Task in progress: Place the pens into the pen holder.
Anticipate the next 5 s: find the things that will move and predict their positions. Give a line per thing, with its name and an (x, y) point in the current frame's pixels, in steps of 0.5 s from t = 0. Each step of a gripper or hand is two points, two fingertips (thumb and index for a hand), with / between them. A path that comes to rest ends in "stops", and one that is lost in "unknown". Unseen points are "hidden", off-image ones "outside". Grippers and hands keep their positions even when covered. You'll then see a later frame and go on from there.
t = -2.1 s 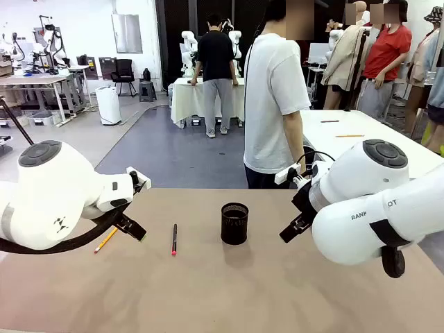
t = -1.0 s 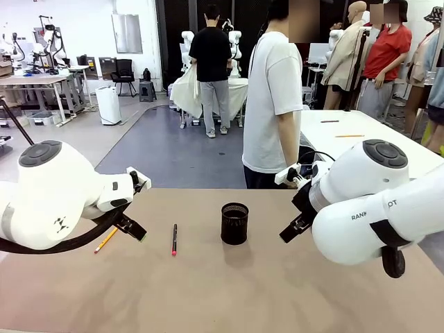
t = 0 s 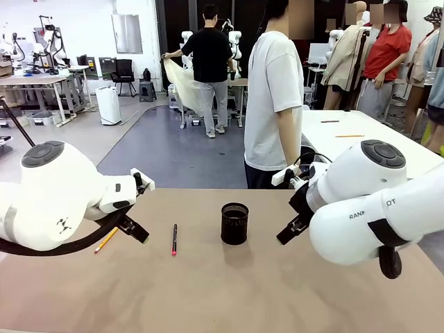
hand on the left: (299, 177)/(296, 182) (296, 179)/(292, 184) (293, 181)/(288, 186) (291, 180)/(287, 185) (294, 179)/(289, 183) (297, 176)/(292, 181) (298, 177)/(293, 181) (296, 175)/(291, 180) (297, 176)/(292, 180) (300, 179)/(295, 183) (298, 181)/(293, 184)
robot's left gripper: (145, 241)/(124, 225) (153, 242)/(140, 220) (152, 219)/(143, 193) (152, 222)/(143, 196) (152, 222)/(143, 196) (140, 231)/(138, 208) (113, 200)/(115, 180) (102, 184)/(104, 163) (98, 172)/(99, 153) stops
robot's right gripper: (300, 225)/(279, 241) (280, 230)/(262, 246) (288, 216)/(273, 231) (288, 217)/(273, 233) (288, 217)/(273, 234) (287, 212)/(273, 228) (297, 174)/(287, 190) (323, 147)/(313, 159) (331, 146)/(323, 159) stops

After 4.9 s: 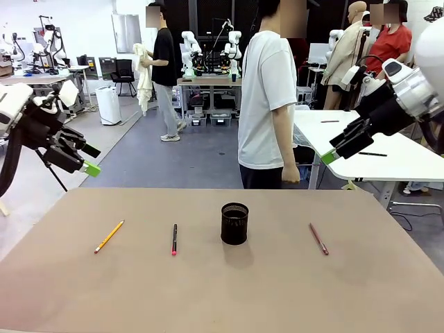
dark red pen: (330, 121) (330, 121) (330, 121) (330, 121) hidden hidden (325, 110) (314, 117) (313, 119) (313, 126) (313, 130)
hand on the left: (299, 180)/(294, 183) (296, 184)/(290, 187) (291, 183)/(285, 186) (294, 182)/(288, 185) (293, 181)/(287, 183) (296, 172)/(291, 175) (314, 150)/(311, 156) (314, 118)/(317, 121) (314, 121)/(316, 126) (315, 126)/(317, 129) (315, 128)/(317, 131)
hand on the right: outside outside outside outside (326, 114)/(332, 115) (324, 117)/(331, 116) (323, 109)/(330, 107) (307, 114)/(312, 115) (310, 117)/(315, 117) (326, 126)/(332, 126) (333, 131)/(340, 131)
robot's right gripper: (331, 147)/(323, 160) (332, 147)/(323, 161) (333, 150)/(322, 162) (343, 176)/(324, 189) (349, 204)/(324, 216) (353, 227)/(324, 238) (353, 228)/(325, 238) (337, 242)/(308, 249) (338, 238)/(309, 243) (333, 232)/(305, 235) (328, 233)/(305, 235)

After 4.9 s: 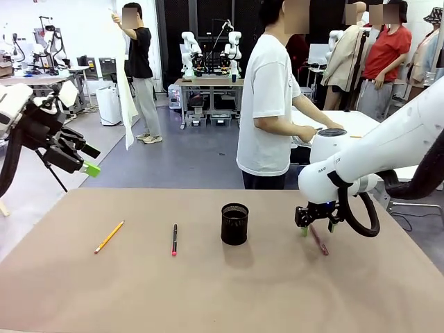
dark red pen: (319, 239) (319, 239) (316, 240) (300, 220) (271, 174) (240, 112) (243, 123) (238, 157) (233, 191) stops
yellow pencil: (350, 136) (324, 123) (313, 121) hidden hidden hidden hidden hidden (295, 118) (297, 121) (297, 123)
dark red pen: (314, 131) (313, 126) hidden hidden hidden hidden hidden hidden (297, 118) (298, 121) (299, 123)
black pen with red end: hidden hidden hidden (373, 154) (371, 155) (352, 139) hidden hidden (297, 117) (299, 120) (300, 121)
hand on the left: (315, 129)/(317, 133) (316, 123)/(319, 127) (317, 120)/(320, 124) outside (364, 154)/(370, 155) (346, 141)/(351, 142) outside outside outside outside outside
hand on the right: (338, 133)/(345, 133) (314, 121)/(320, 123) outside outside outside outside outside outside (298, 115)/(300, 119) (301, 118)/(304, 122) (302, 120)/(305, 125)
robot's right gripper: (330, 232)/(304, 234) (320, 232)/(308, 233) (314, 233)/(312, 233) (297, 219)/(294, 218) (269, 166)/(267, 165) (241, 100)/(239, 99) (245, 113)/(242, 112) (222, 141)/(221, 141) (228, 181)/(226, 182) (231, 183)/(229, 184) (232, 184)/(230, 185)

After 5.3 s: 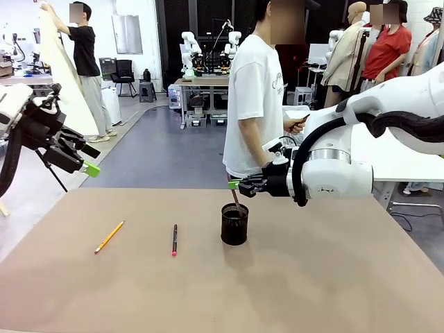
dark red pen: (234, 195) (234, 208) (233, 215) (233, 215) (233, 215) (233, 215) (235, 215) (239, 216) stops
yellow pencil: (297, 123) hidden hidden (282, 142) (234, 159) (218, 187) (225, 210) (225, 212) stops
dark red pen: (298, 123) hidden hidden (287, 144) (285, 152) (281, 156) (271, 156) (259, 153) (252, 164) (242, 193) (235, 216)
black pen with red end: (301, 121) hidden hidden (287, 144) (286, 151) (282, 155) (272, 155) (260, 153) (260, 154) (267, 156) (270, 158)
hand on the left: (275, 168)/(272, 173) (273, 163)/(272, 168) (274, 154)/(276, 160) (282, 141)/(284, 145) (228, 145)/(232, 152) (210, 171)/(216, 177) (226, 174)/(230, 181) (244, 147)/(244, 156) (243, 153)/(244, 158) (229, 164)/(231, 171) (225, 169)/(227, 176)
hand on the right: (301, 121)/(304, 126) (292, 130)/(295, 135) (287, 137)/(288, 143) (287, 142)/(283, 148) (283, 148)/(277, 157) (279, 152)/(273, 161) (268, 152)/(263, 160) (256, 150)/(251, 157) (257, 150)/(252, 158) (265, 152)/(260, 160) (267, 154)/(263, 161)
robot's left gripper: (98, 173)/(98, 154) (98, 173)/(98, 154) (98, 173)/(98, 154) (98, 173)/(98, 154) (98, 173)/(98, 154) (98, 173)/(98, 154) (98, 173)/(98, 154) (98, 173)/(98, 154) (98, 173)/(98, 154) (98, 173)/(98, 154) (105, 181)/(96, 162)
robot's right gripper: (230, 185)/(228, 186) (234, 189)/(228, 194) (249, 189)/(242, 199) (276, 167)/(273, 180) (307, 147)/(307, 161) (341, 147)/(344, 162) (349, 151)/(353, 165) stops

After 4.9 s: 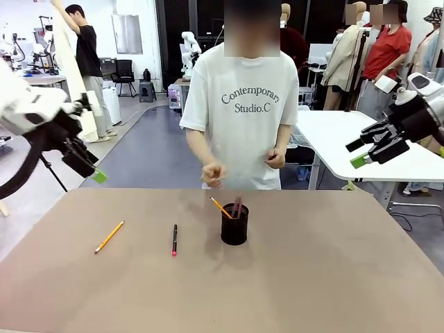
black pen with red end: (273, 157) (258, 158) (255, 163) (229, 193) (229, 214) (231, 218) stops
hand on the left: (219, 173)/(221, 181) (250, 152)/(253, 156) (252, 157)/(253, 162) (221, 181)/(226, 181) (222, 174)/(229, 175) (238, 165)/(243, 161) (214, 182)/(216, 186) (200, 189)/(196, 194) outside outside outside
hand on the right: (271, 153)/(266, 162) (255, 155)/(251, 161) (259, 161)/(257, 169) (277, 182)/(282, 188) (280, 188)/(284, 193) (284, 188)/(286, 193) (285, 187)/(288, 192) (281, 187)/(284, 192) outside outside outside
robot's left gripper: (102, 179)/(96, 161) (103, 201)/(86, 184) (103, 199)/(88, 182) (107, 202)/(87, 187) (121, 208)/(97, 197) (122, 216)/(98, 208) (124, 216)/(100, 208) (130, 219)/(107, 211) (130, 224)/(108, 217) (128, 229)/(106, 222) (123, 231)/(110, 226)

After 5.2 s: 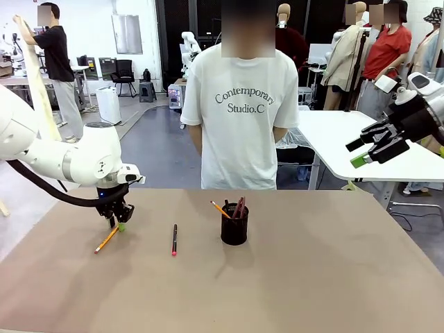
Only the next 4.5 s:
yellow pencil: (110, 237) (107, 237) (113, 234) (121, 210) (127, 186) (128, 185) (135, 173) (139, 166) (142, 159) (145, 153)
robot's left gripper: (121, 230)/(112, 226) (117, 229)/(115, 229) (125, 230)/(123, 229) (134, 205)/(133, 205) (135, 172)/(135, 172) (134, 172)/(134, 172) (138, 162)/(138, 162) (144, 139)/(144, 138) stops

